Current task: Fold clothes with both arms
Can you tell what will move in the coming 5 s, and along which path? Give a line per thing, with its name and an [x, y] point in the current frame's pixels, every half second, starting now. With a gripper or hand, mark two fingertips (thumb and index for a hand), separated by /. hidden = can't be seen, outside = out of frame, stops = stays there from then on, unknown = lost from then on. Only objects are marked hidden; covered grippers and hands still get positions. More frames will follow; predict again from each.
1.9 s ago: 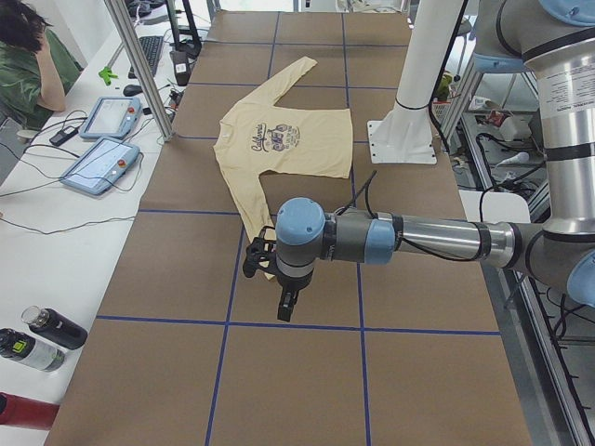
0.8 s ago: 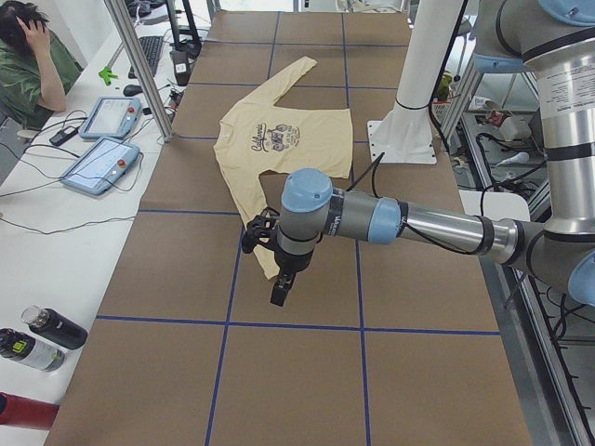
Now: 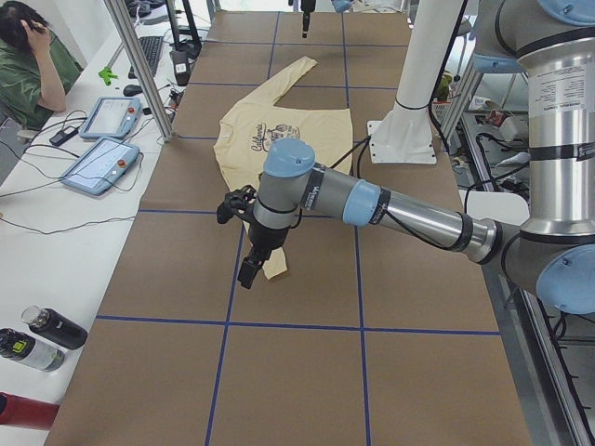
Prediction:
human hand on the left: [28, 33]/[20, 20] [26, 37]/[20, 24] [24, 41]/[19, 28] [14, 46]/[10, 36] [23, 45]/[20, 35] [19, 43]/[15, 32] [15, 41]/[9, 29] [16, 39]/[10, 26] [33, 39]/[32, 28] [51, 40]/[54, 29] [57, 52]/[63, 44]
robot's left gripper: [245, 286]/[263, 260] [232, 273]/[253, 249] [233, 274]/[253, 250] [236, 274]/[255, 250] stops
robot's right gripper: [305, 38]/[305, 31] [307, 53]/[307, 45] [302, 58]/[303, 54] [303, 58]/[303, 54] [304, 58]/[304, 54] [304, 59]/[305, 55] [304, 59]/[305, 56] [304, 58]/[304, 58] [299, 51]/[299, 51] [280, 50]/[280, 50] [266, 67]/[266, 67]

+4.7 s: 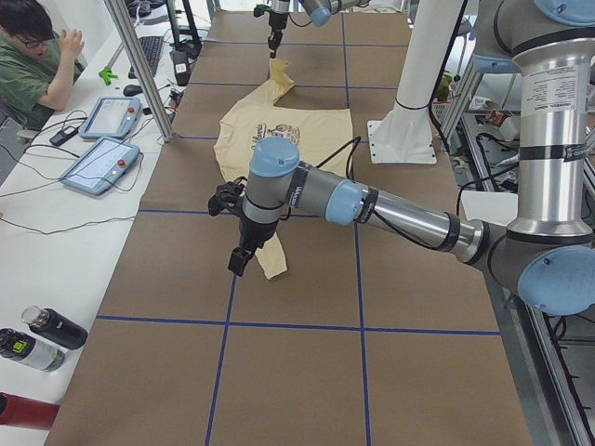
human hand on the left: [59, 40]/[64, 30] [54, 61]/[63, 56] [49, 82]/[62, 82] [45, 103]/[60, 108] [42, 105]/[58, 111] [41, 107]/[56, 112] [40, 110]/[54, 113] [40, 113]/[52, 114] [40, 112]/[53, 114] outside outside
human hand on the right: outside outside outside [75, 76]/[80, 77] [83, 66]/[93, 62] [85, 64]/[95, 59] [83, 66]/[91, 63] [82, 69]/[88, 67] [81, 69]/[88, 67] [83, 58]/[88, 54] [86, 40]/[90, 32]
robot's left gripper: [238, 273]/[258, 248] [238, 273]/[258, 248] [238, 273]/[258, 248] [238, 273]/[258, 248] [238, 273]/[257, 248] [232, 251]/[253, 227] [238, 240]/[260, 219] [251, 243]/[272, 223] [262, 256]/[275, 234] [269, 272]/[281, 250] [279, 273]/[291, 253]
robot's right gripper: [273, 58]/[273, 58] [258, 71]/[259, 71] [244, 98]/[244, 98] [239, 130]/[239, 130] [229, 131]/[238, 125] [227, 113]/[240, 104] [247, 85]/[255, 75] [267, 52]/[269, 43] [282, 25]/[281, 17] [291, 20]/[290, 12] [292, 20]/[290, 12]

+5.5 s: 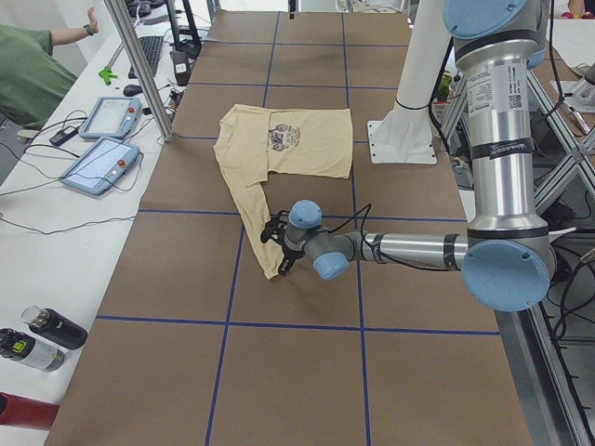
human hand on the right: [90, 20]/[92, 7] outside outside outside outside outside outside outside outside outside [72, 81]/[76, 82]
robot's left gripper: [284, 272]/[292, 258] [282, 274]/[290, 260] [282, 274]/[290, 261] [283, 274]/[290, 263] [284, 273]/[289, 265] [284, 274]/[290, 266] [287, 272]/[289, 268] [286, 257]/[286, 257] [275, 213]/[275, 213] [261, 148]/[261, 148] [262, 104]/[262, 104]

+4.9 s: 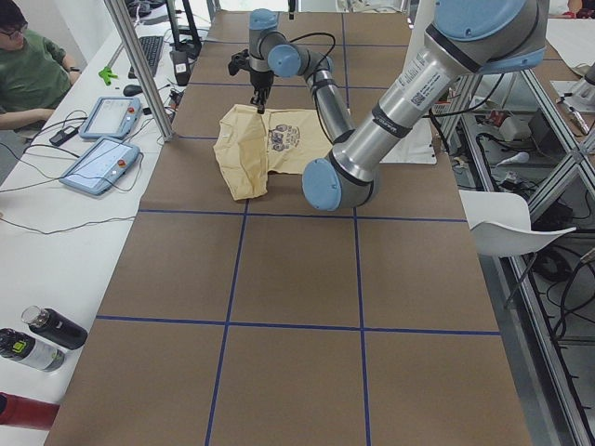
human hand on the left: [45, 112]/[54, 114] [38, 120]/[46, 124] [34, 124]/[32, 129] [32, 128]/[19, 133] [38, 120]/[43, 120] [37, 121]/[35, 125] [33, 125]/[19, 133] stops
robot's left gripper: [261, 114]/[261, 114] [271, 88]/[271, 88] [278, 87]/[278, 87] [280, 87]/[282, 76] [286, 101]/[290, 85] [299, 134]/[305, 116] [313, 163]/[318, 144] [333, 173]/[335, 156] [341, 176]/[341, 168] [343, 178]/[344, 171] [345, 178]/[346, 172]
robot's right gripper: [292, 20]/[290, 13] [292, 20]/[290, 13] [291, 20]/[290, 12] [290, 20]/[290, 13] [288, 33]/[289, 28] [302, 60]/[306, 55] [324, 85]/[328, 77] [332, 94]/[337, 85] stops

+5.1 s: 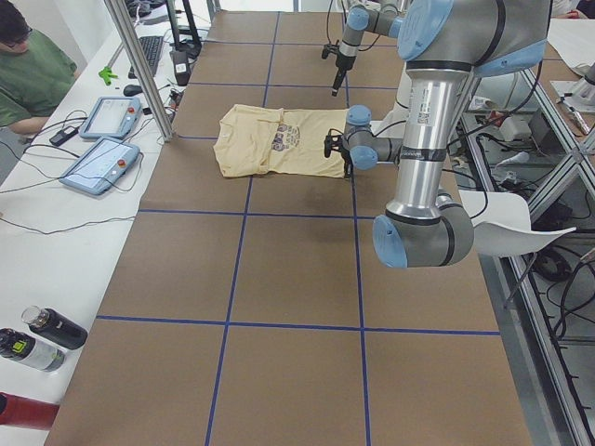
yellow long-sleeve shirt: [282, 141] [282, 141] [282, 141] [282, 141] [282, 141] [282, 141] [282, 141] [282, 138] [286, 141] [291, 144] [293, 146]
robot's left gripper: [346, 178]/[346, 172] [346, 178]/[347, 173] [347, 177]/[348, 175] [348, 174]/[348, 174] [349, 173]/[349, 173] [349, 172]/[349, 172] [349, 170]/[349, 170] [351, 162]/[351, 162] [371, 128]/[371, 128] [360, 123]/[360, 123] [315, 139]/[315, 139]
robot's right gripper: [334, 96]/[338, 87] [334, 97]/[338, 87] [335, 99]/[339, 89] [341, 106]/[344, 96] [348, 110]/[350, 107] [349, 112]/[350, 108] [350, 111]/[350, 110] [346, 104]/[346, 104] [350, 72]/[350, 72] [348, 69]/[348, 69] [314, 86]/[314, 86]

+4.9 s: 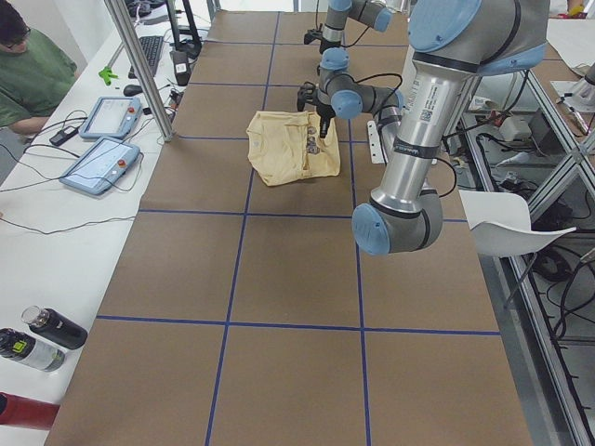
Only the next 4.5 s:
robot's left gripper: [324, 137]/[324, 136] [300, 139]/[300, 138] [284, 145]/[284, 145] [266, 168]/[266, 168] [259, 173]/[260, 171] [276, 176]/[283, 162] [309, 180]/[315, 162] [320, 177]/[323, 164] [322, 174]/[323, 168] [323, 173]/[324, 167]
robot's right gripper: [323, 84]/[323, 84] [293, 80]/[293, 80] [271, 88]/[271, 88] [263, 101]/[263, 101] [260, 103]/[264, 100] [256, 95]/[266, 88] stops

